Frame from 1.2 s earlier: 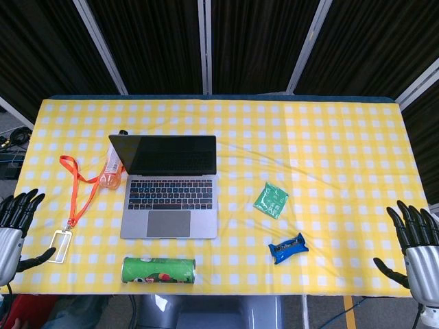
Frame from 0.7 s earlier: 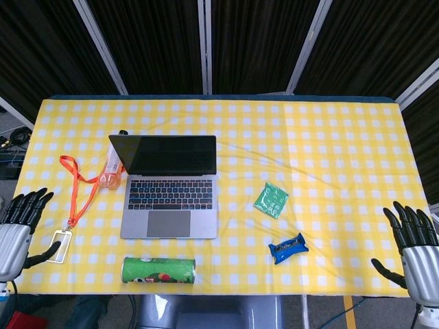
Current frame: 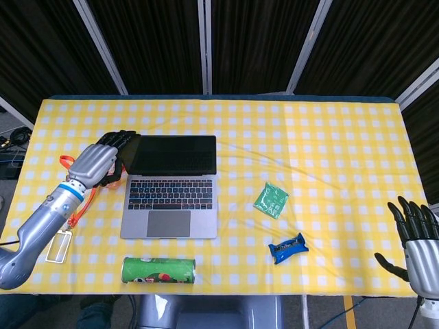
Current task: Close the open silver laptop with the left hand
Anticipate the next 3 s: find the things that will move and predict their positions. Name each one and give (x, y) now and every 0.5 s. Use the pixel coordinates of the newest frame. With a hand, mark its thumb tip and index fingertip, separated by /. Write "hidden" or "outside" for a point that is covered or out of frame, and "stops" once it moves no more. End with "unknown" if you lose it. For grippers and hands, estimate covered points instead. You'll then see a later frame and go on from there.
silver laptop: (169, 187) (169, 188) (169, 193) (169, 206) stops
left robot hand: (119, 163)/(136, 132) (137, 159)/(156, 130) (140, 164)/(160, 147) (136, 186)/(154, 174) (140, 205)/(156, 204) (144, 217)/(158, 219) (147, 222)/(160, 225)
right robot hand: (376, 254)/(389, 203) (377, 249)/(390, 199) (380, 248)/(394, 198) (379, 249)/(393, 199) (379, 250)/(394, 199) stops

